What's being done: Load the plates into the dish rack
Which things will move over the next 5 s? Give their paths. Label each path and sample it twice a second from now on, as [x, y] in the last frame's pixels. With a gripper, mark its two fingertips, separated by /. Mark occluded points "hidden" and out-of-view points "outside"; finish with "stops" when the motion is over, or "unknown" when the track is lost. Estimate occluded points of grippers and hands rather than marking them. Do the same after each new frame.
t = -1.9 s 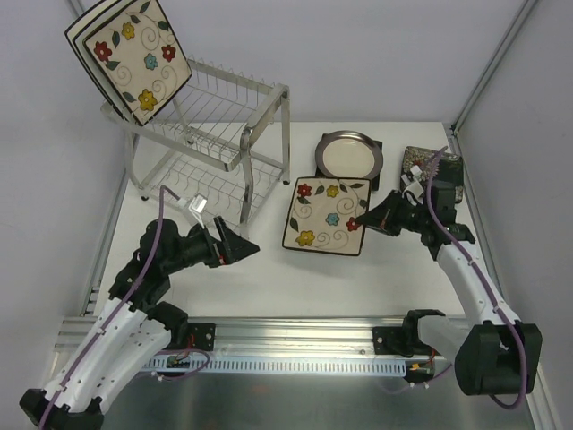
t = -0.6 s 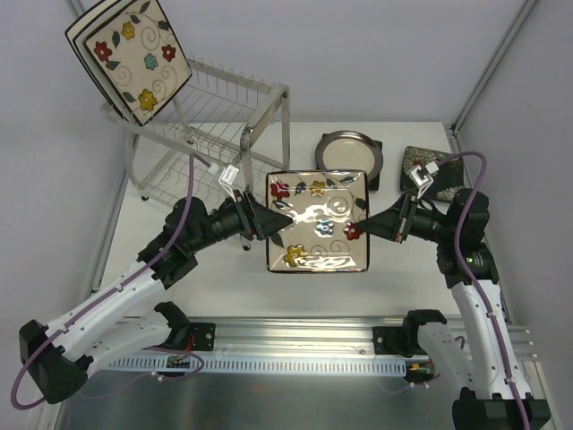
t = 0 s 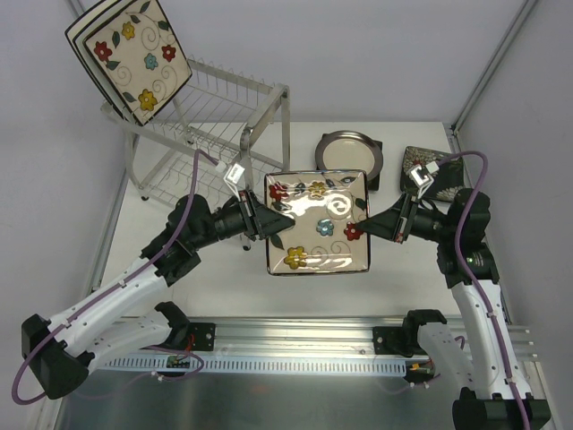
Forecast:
cream square floral plate: [317, 222] [314, 227] [312, 232] [311, 211] [310, 160] [271, 68] [188, 36] [145, 25] [144, 32] [149, 42] [154, 50]
robot's left gripper: [292, 220]/[294, 220] [292, 223]/[293, 224] [287, 226]/[289, 228] [283, 206]/[285, 209] [280, 152]/[283, 156] [239, 65]/[243, 68] [161, 26]/[166, 27] [116, 18]/[121, 19] [121, 28]/[125, 29] [126, 39]/[130, 39] [133, 48]/[137, 48]
robot's right gripper: [356, 224]/[356, 224] [356, 226]/[357, 225] [355, 227]/[368, 225] [374, 218]/[400, 218] [389, 223]/[418, 224] [386, 228]/[416, 230] [381, 230]/[410, 232] [377, 227]/[405, 229] [374, 225]/[401, 227] stops

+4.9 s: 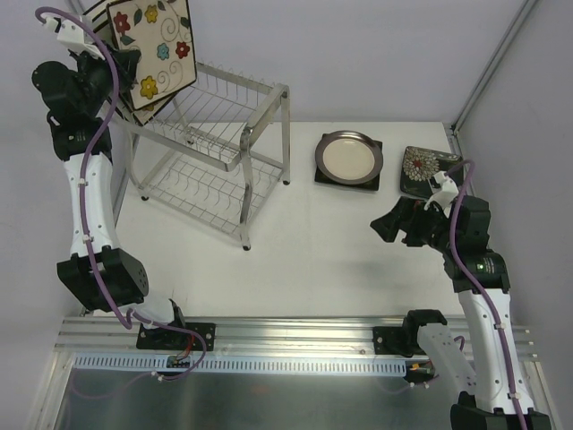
cream square floral plate: [153, 49] [158, 53] [157, 56] [155, 60] [150, 61] [146, 62] stops
robot's left gripper: [131, 46]/[135, 47] [136, 50]/[140, 51] [137, 59]/[141, 60] [137, 69]/[141, 70] [131, 71]/[144, 73] [121, 72]/[151, 75] [111, 83]/[148, 83] [107, 120]/[146, 115] [133, 189]/[171, 184] [159, 229]/[191, 227] [175, 240]/[204, 238]
robot's right gripper: [373, 223]/[399, 224] [372, 224]/[398, 226] [372, 224]/[398, 226] [371, 224]/[397, 226] [371, 225]/[397, 227] [371, 225]/[397, 227] [371, 226]/[396, 227] [371, 225]/[397, 227] [376, 215]/[402, 226] [381, 201]/[401, 221] [393, 191]/[409, 215]

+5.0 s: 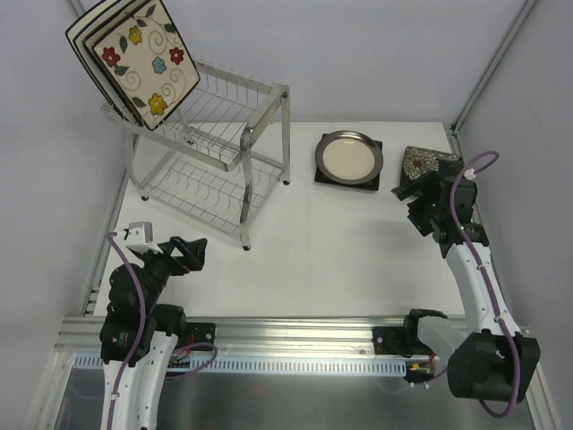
robot's right gripper: [395, 190]/[410, 214] [401, 180]/[411, 202] [368, 168]/[377, 185] [360, 162]/[368, 178] [359, 161]/[367, 178] [366, 155]/[375, 173] [365, 168]/[374, 184] [363, 167]/[369, 182] [363, 169]/[366, 177] [365, 173]/[365, 175] [372, 172]/[373, 174]

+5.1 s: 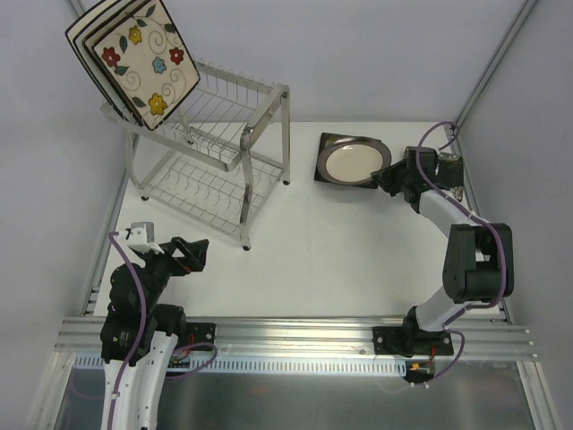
round silver-rimmed plate: [354, 161] [349, 171] [332, 197] [298, 225] [277, 236] [270, 235] [264, 235] [259, 239] [254, 235] [251, 203] [239, 124]
robot's left gripper: [177, 241]/[206, 239] [194, 244]/[220, 247] [210, 247]/[230, 248] [217, 243]/[233, 237] [223, 240]/[236, 232] [230, 241]/[238, 236] [231, 238]/[232, 238] [228, 241]/[229, 241] [222, 234]/[223, 234] [215, 209]/[216, 210] [200, 116]/[201, 116]
robot's right gripper: [374, 173]/[375, 175] [374, 184]/[375, 185] [363, 204]/[364, 205] [332, 223]/[333, 223] [309, 228]/[310, 228] [296, 225]/[296, 225] [293, 223]/[294, 223] [294, 227]/[305, 225] [320, 221]/[345, 217] [357, 225]/[389, 226] [358, 235]/[390, 236]

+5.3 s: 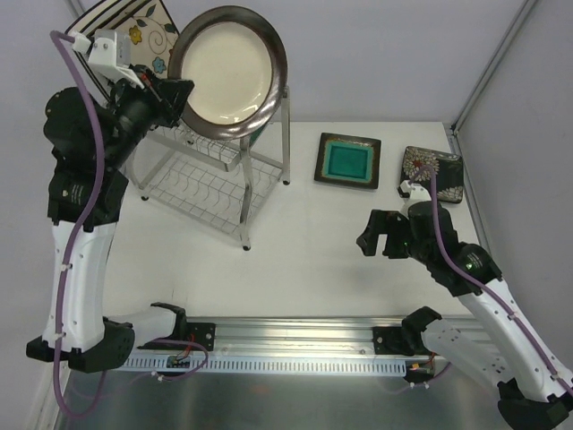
round silver-rimmed plate: [227, 73] [183, 48] [164, 45] [171, 58] [174, 63] [178, 68] [173, 71] stops
robot's left gripper: [188, 78]/[190, 79] [149, 52]/[151, 52] [131, 47]/[133, 48] [140, 56]/[142, 57] [149, 63]/[151, 63] [149, 65]/[151, 66] [132, 54]/[144, 56] [114, 49]/[152, 53] [92, 88]/[142, 86] [142, 196]/[176, 190] [167, 237]/[196, 231]
robot's right gripper: [360, 240]/[391, 239] [360, 246]/[391, 244] [359, 248]/[390, 244] [359, 248]/[390, 244] [359, 247]/[390, 243] [359, 247]/[390, 243] [359, 247]/[391, 243] [360, 247]/[391, 243] [360, 239]/[392, 236] [370, 202]/[397, 215] [374, 187]/[389, 209]

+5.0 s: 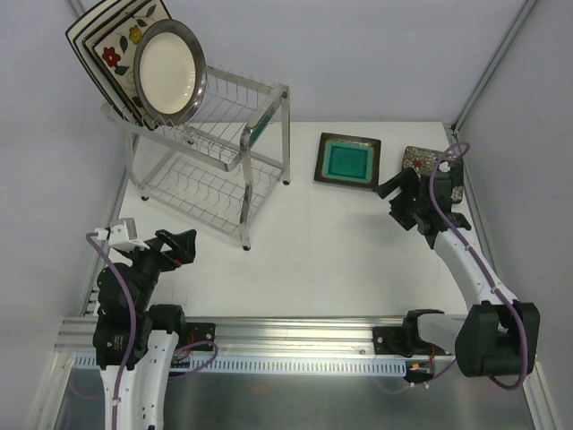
teal square plate with dark rim: [347, 160] [347, 160] [347, 160] [346, 159] [344, 158] [341, 192] [342, 210] stops
robot's left gripper: [163, 235]/[193, 229] [175, 245]/[203, 239] [173, 245]/[201, 239] [173, 245]/[201, 239] [173, 245]/[201, 239] [174, 245]/[202, 240] [175, 245]/[203, 240] [177, 244]/[205, 240] [178, 244]/[206, 240] [179, 244]/[207, 241] [192, 246]/[217, 246]
robot's right gripper: [375, 189]/[391, 211] [370, 184]/[381, 206] [368, 173]/[376, 190] [369, 172]/[372, 180] [370, 178]/[371, 182] [365, 213]/[367, 215] [354, 241]/[360, 249] [368, 230]/[377, 242] [358, 219]/[365, 229] [358, 227]/[359, 227] [362, 226]/[362, 227]

